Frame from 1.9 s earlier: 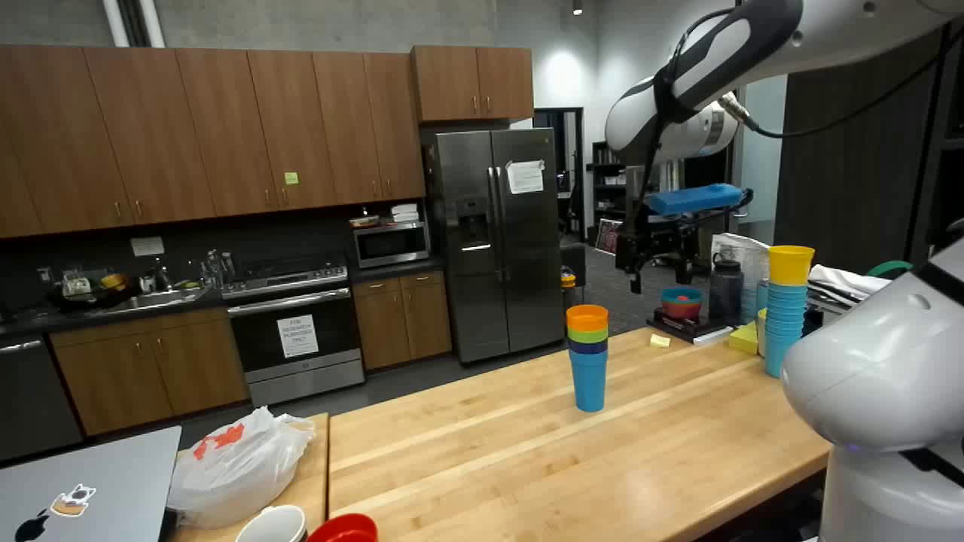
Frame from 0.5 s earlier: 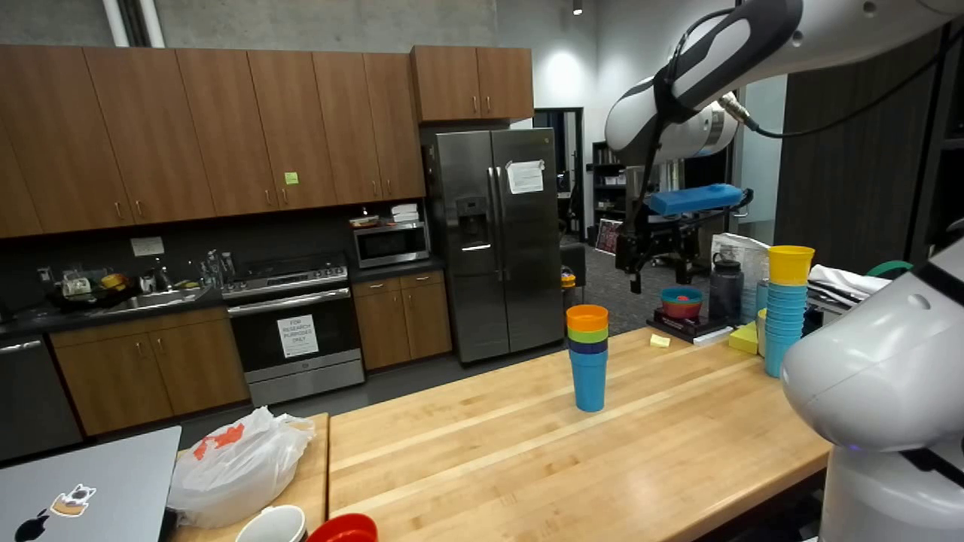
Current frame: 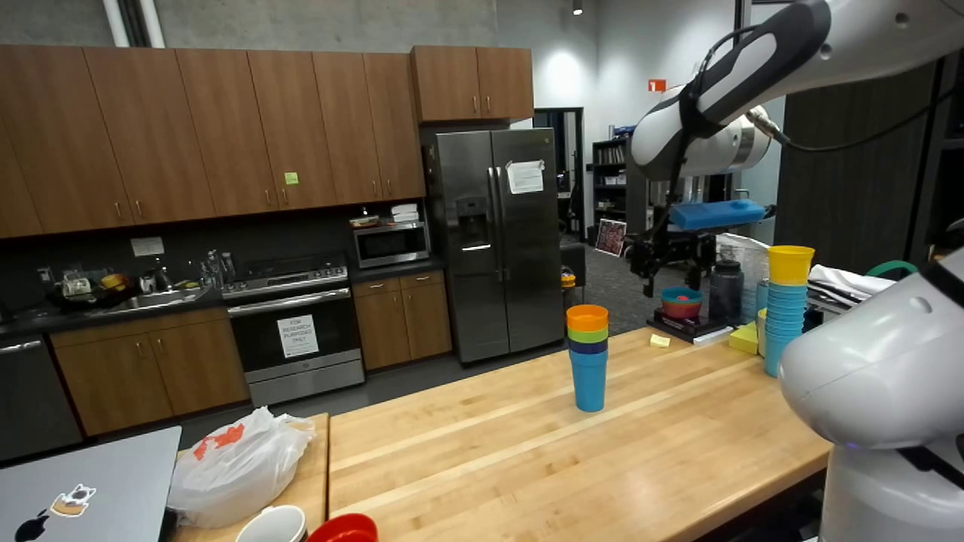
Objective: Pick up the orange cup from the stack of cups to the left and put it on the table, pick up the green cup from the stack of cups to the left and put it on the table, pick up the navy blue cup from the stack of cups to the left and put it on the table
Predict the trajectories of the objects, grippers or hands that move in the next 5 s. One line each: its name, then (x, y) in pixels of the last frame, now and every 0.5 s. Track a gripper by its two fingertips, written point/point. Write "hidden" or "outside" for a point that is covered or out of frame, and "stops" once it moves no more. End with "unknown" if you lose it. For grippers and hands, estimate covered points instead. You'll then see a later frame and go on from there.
gripper: (691, 291)/(649, 298) (702, 290)/(660, 296) (703, 290)/(660, 296) (703, 290)/(660, 296) (703, 290)/(660, 296) (703, 290)/(660, 296) (703, 290)/(660, 296) (703, 290)/(660, 296) (733, 298)/(687, 301) (705, 300)/(662, 305) (667, 295)/(627, 302)

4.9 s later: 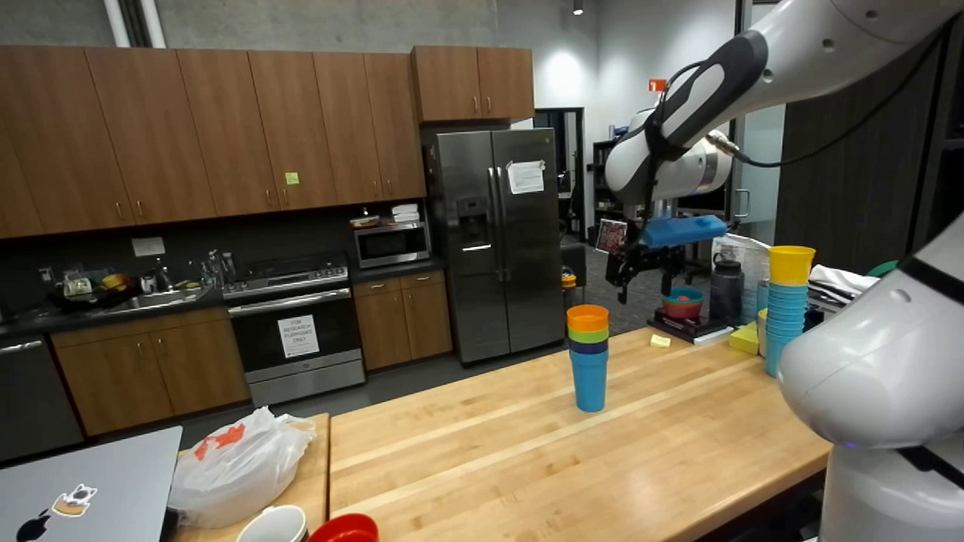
gripper: (662, 297)/(623, 304) (710, 290)/(667, 292) (684, 294)/(644, 300) (679, 297)/(639, 303) (674, 295)/(634, 300) (652, 285)/(614, 288) (633, 292)/(597, 295) (629, 296)/(594, 300) (619, 302)/(584, 306) (618, 308)/(584, 312) (610, 317)/(596, 319)

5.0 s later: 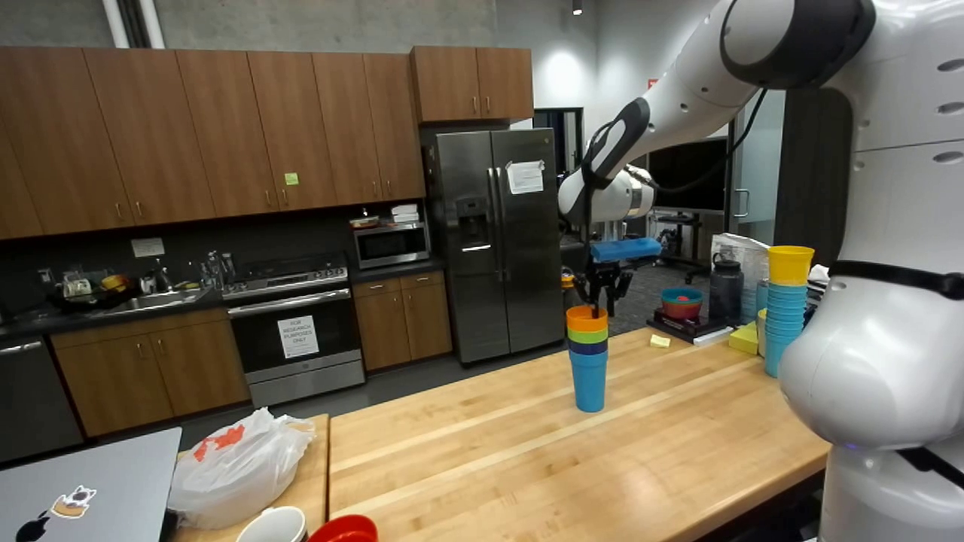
orange cup: (587, 340) (583, 339) (581, 335) (577, 325) (578, 308) (584, 289) (589, 269) (603, 265) (625, 277) (648, 289) (657, 305)
gripper: (610, 317)/(596, 319) (600, 315)/(598, 316) (597, 315)/(596, 315) (593, 303)/(592, 304) (592, 285)/(591, 286) (605, 268)/(604, 268) (608, 246)/(607, 246) (628, 238)/(626, 238) (664, 251)/(663, 251) (682, 275)/(681, 275) (678, 296)/(677, 296)

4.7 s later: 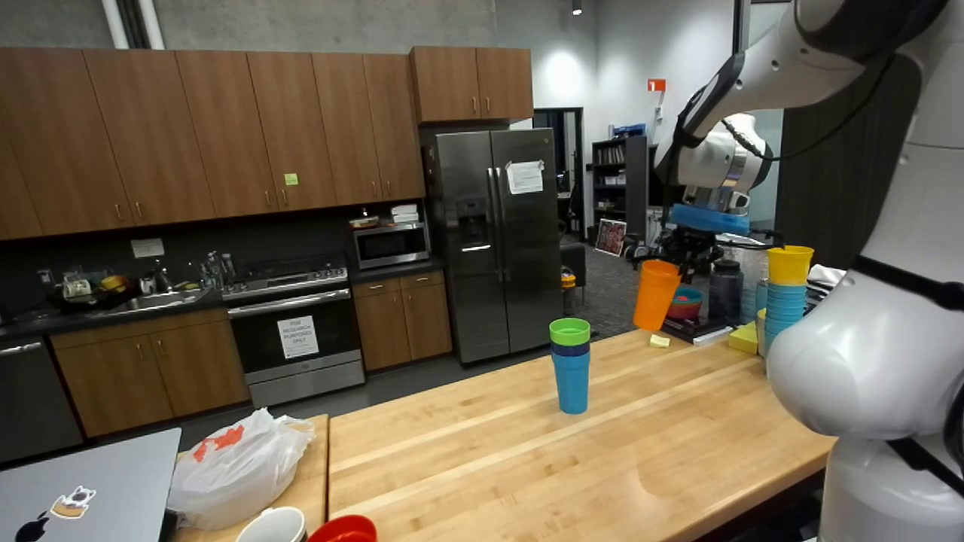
orange cup: (655, 294) (658, 311) (661, 327) (663, 342) (663, 349) stops
gripper: (680, 282)/(679, 282) (678, 303)/(677, 302) (682, 317)/(681, 317) (684, 326)/(682, 326) (681, 330)/(679, 330) (684, 327)/(669, 326) (675, 311)/(642, 309) (641, 290)/(604, 288) (622, 304)/(584, 305) (606, 316)/(569, 319) (610, 323)/(576, 326)

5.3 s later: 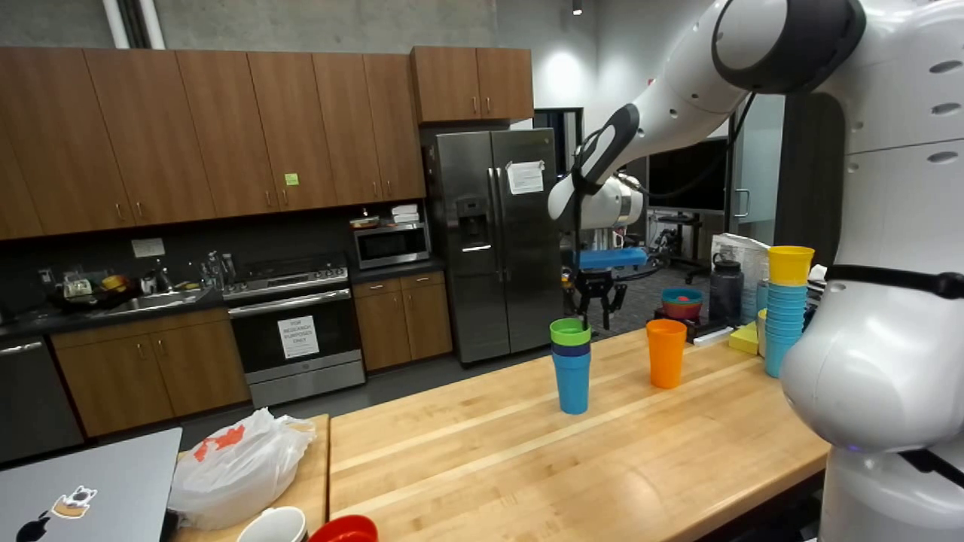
green cup: (571, 354) (574, 355) (574, 351) (569, 336) (574, 314) (579, 292) (598, 283) (624, 282) (654, 310) (683, 338) (689, 356)
gripper: (606, 329)/(586, 331) (596, 331)/(595, 331) (594, 330)/(593, 330) (590, 313)/(588, 313) (595, 291)/(594, 291) (605, 271)/(603, 271) (609, 257)/(608, 257) (654, 264)/(652, 264) (687, 294)/(685, 293) (713, 321)/(711, 321) (720, 344)/(718, 343)

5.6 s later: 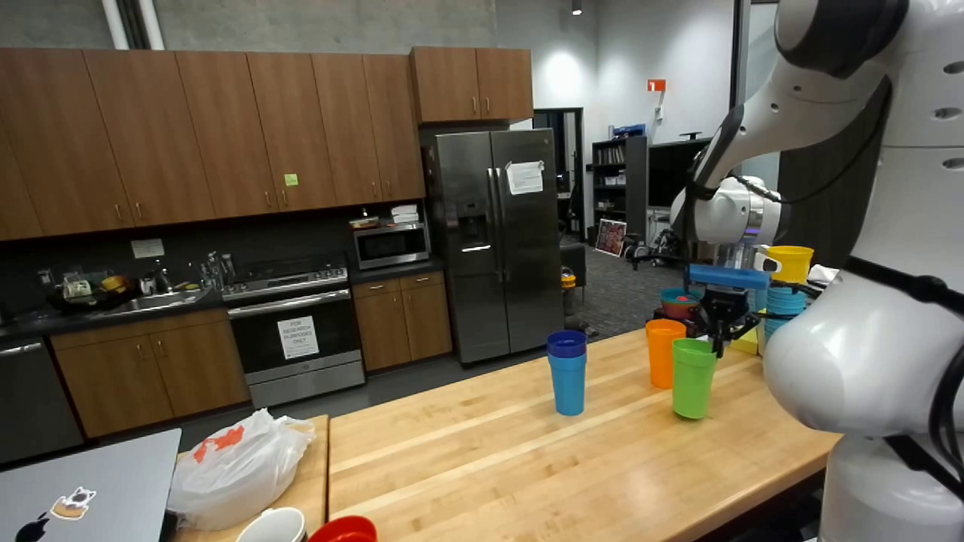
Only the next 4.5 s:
gripper: (718, 357)/(716, 357) (712, 353)/(694, 349) (703, 335)/(663, 328) (680, 316)/(637, 308) (662, 319)/(620, 314) (629, 324)/(589, 324) (623, 329)/(584, 330) (619, 338)/(584, 341) (609, 348)/(593, 350) (598, 345)/(596, 346)

